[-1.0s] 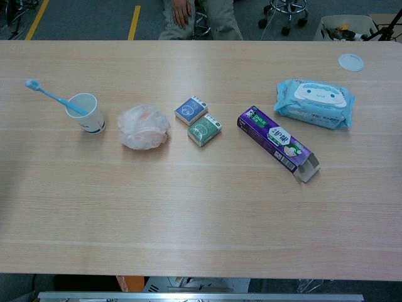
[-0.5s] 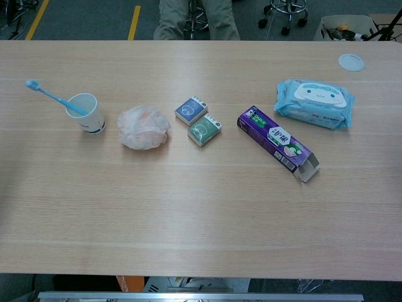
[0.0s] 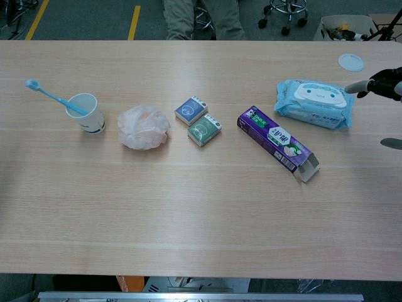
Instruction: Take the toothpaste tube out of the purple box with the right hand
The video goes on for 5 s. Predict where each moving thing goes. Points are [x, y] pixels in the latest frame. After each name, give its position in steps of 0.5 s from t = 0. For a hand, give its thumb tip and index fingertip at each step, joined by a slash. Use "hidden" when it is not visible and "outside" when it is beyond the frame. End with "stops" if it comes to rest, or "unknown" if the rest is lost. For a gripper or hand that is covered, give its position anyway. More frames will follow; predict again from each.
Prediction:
purple toothpaste box: [277, 143] [277, 143] [272, 144] [249, 151] [242, 155] [242, 155] [242, 155] [247, 140] [261, 108] [267, 99] [268, 95]
purple toothpaste tube with white cap: hidden hidden hidden [246, 153] [245, 155] [245, 155] [245, 155] [248, 142] [255, 119] [240, 146] [223, 171]
right robot hand: [382, 142]/[346, 90] [347, 160]/[311, 119] [329, 175]/[292, 139] [300, 191]/[261, 156] [278, 164]/[238, 126] [264, 155]/[224, 121] [265, 152]/[236, 126] [276, 133]/[253, 114] [291, 100]/[267, 81] [295, 89]/[270, 70] [298, 85]/[275, 65]

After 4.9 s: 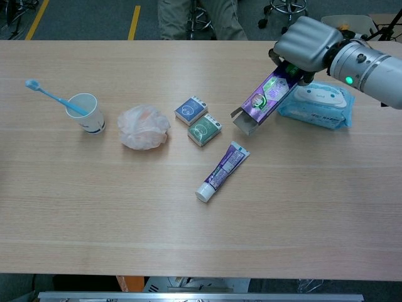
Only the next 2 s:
purple toothpaste box: [269, 94] [262, 99] [243, 93] [239, 92] [239, 92]
right robot hand: [300, 84]/[276, 64] [291, 90]/[269, 68] [311, 84]/[280, 38] outside outside

